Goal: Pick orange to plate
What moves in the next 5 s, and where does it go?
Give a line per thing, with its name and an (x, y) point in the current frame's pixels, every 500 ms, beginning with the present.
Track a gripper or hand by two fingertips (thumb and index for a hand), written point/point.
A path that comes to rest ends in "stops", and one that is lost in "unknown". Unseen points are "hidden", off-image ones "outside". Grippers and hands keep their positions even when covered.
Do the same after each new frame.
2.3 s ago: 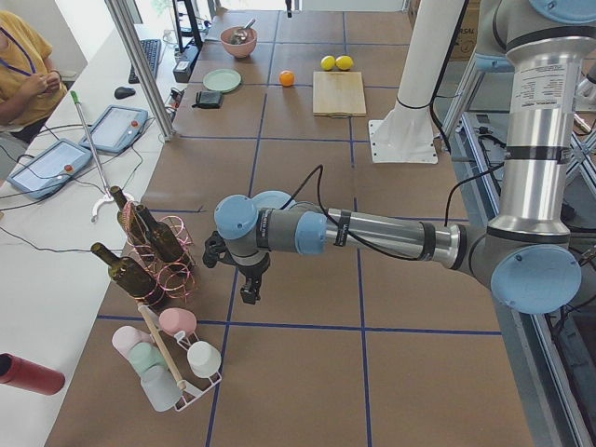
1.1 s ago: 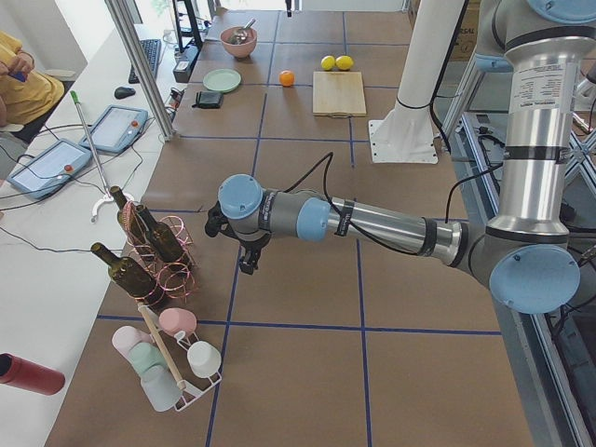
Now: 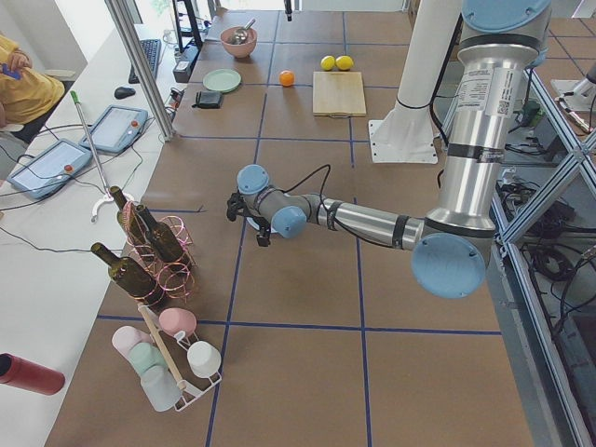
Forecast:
light blue plate: (272, 210) (272, 210) (272, 210) (267, 185) (263, 159) (270, 147) (281, 139) stops
robot's left gripper: (267, 242)/(272, 219) (267, 238)/(272, 217) (272, 240)/(276, 223) (273, 227)/(273, 225) (262, 182)/(262, 182) (278, 149)/(278, 148) (286, 151)/(286, 150) (288, 151)/(287, 148) (283, 146)/(282, 133) stops
robot's right gripper: (291, 21)/(288, 14) (290, 21)/(288, 14) (290, 21)/(288, 14) (290, 21)/(288, 14) (290, 21)/(288, 14) (290, 21)/(288, 14) (290, 20)/(287, 13) (290, 20)/(287, 13) (289, 31)/(287, 24) (292, 53)/(290, 44) (291, 67)/(291, 58)

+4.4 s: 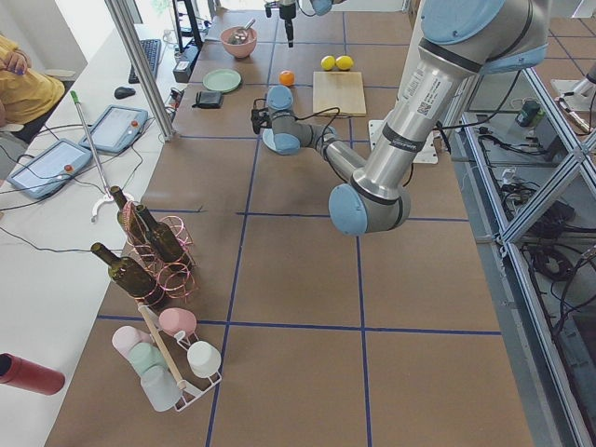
orange: (287, 78) (287, 78) (287, 78) (287, 78) (287, 78) (287, 78) (287, 78) (287, 78) (288, 83) (290, 91) (293, 100)
robot's left gripper: (281, 143)/(280, 129) (281, 144)/(279, 130) (281, 144)/(280, 130) (281, 144)/(280, 130) (281, 144)/(280, 130) (281, 144)/(280, 130) (281, 146)/(280, 132) (281, 147)/(280, 133) (281, 146)/(280, 131) (279, 141)/(279, 126) (272, 166)/(273, 147)
robot's right gripper: (291, 47)/(290, 39) (292, 66)/(291, 56) (288, 74)/(289, 65) (285, 80)/(286, 71) (284, 80)/(285, 70) (285, 79)/(286, 69) (288, 82)/(289, 72) (288, 84)/(289, 74) (287, 84)/(287, 74) (284, 85)/(285, 77) (290, 105)/(292, 99)

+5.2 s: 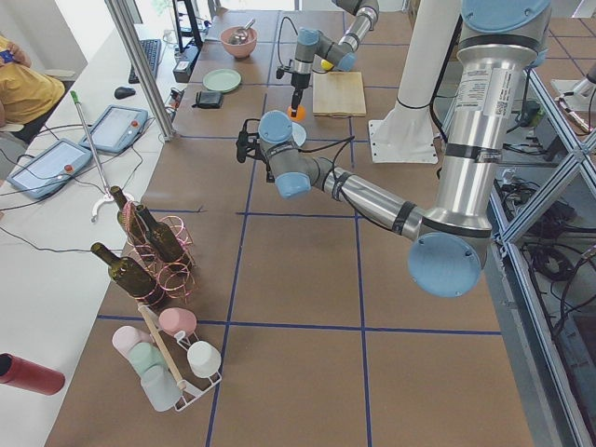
orange: (296, 113) (290, 126) hidden hidden hidden hidden hidden (284, 133) stops
human hand on the left: (6, 54)/(11, 59) (3, 39)/(8, 46) (7, 43)/(13, 49) (8, 46)/(14, 51) (6, 47)/(12, 53) (6, 44)/(11, 48) (5, 40)/(10, 43) (4, 38)/(9, 40) (4, 44)/(9, 47) (4, 50)/(9, 54) (4, 55)/(9, 60)
human hand on the right: (13, 49)/(6, 52) (10, 44)/(3, 42) (13, 44)/(6, 46) (14, 46)/(6, 49) (13, 48)/(6, 50) (12, 45)/(4, 45) (10, 42)/(3, 39) stops
robot's left gripper: (270, 176)/(272, 157) (270, 180)/(273, 159) (270, 180)/(272, 160) (270, 181)/(272, 160) (270, 181)/(272, 160) (270, 181)/(272, 161) (260, 200)/(265, 179) (231, 263)/(244, 242) (225, 296)/(238, 270) (246, 309)/(259, 276) (267, 314)/(276, 281)
robot's right gripper: (293, 117)/(295, 111) (286, 132)/(289, 126) (281, 134)/(284, 127) (280, 135)/(283, 128) (281, 136)/(285, 127) (278, 117)/(283, 109) (271, 60)/(277, 56) (271, 27)/(274, 23) (275, 5)/outside outside outside

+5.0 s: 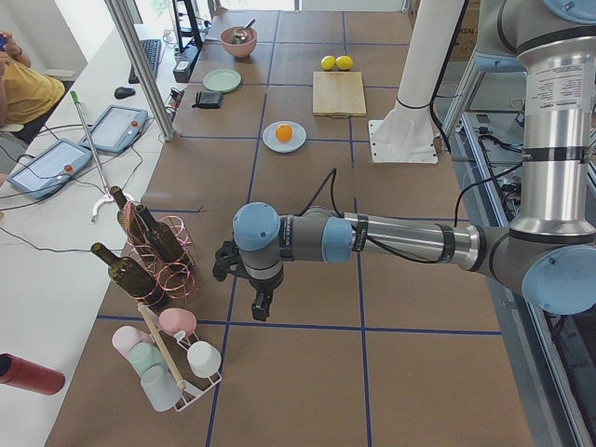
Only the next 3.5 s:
human hand on the right: (9, 41)/(3, 34) (9, 41)/(2, 34) (9, 40)/(2, 34) (10, 42)/(3, 37) (11, 45)/(4, 42) (13, 48)/(5, 47) (10, 44)/(3, 40) (7, 39)/(1, 33)
robot's left gripper: (265, 313)/(275, 280) (267, 311)/(278, 279) (257, 304)/(270, 272) (266, 312)/(276, 279) stops

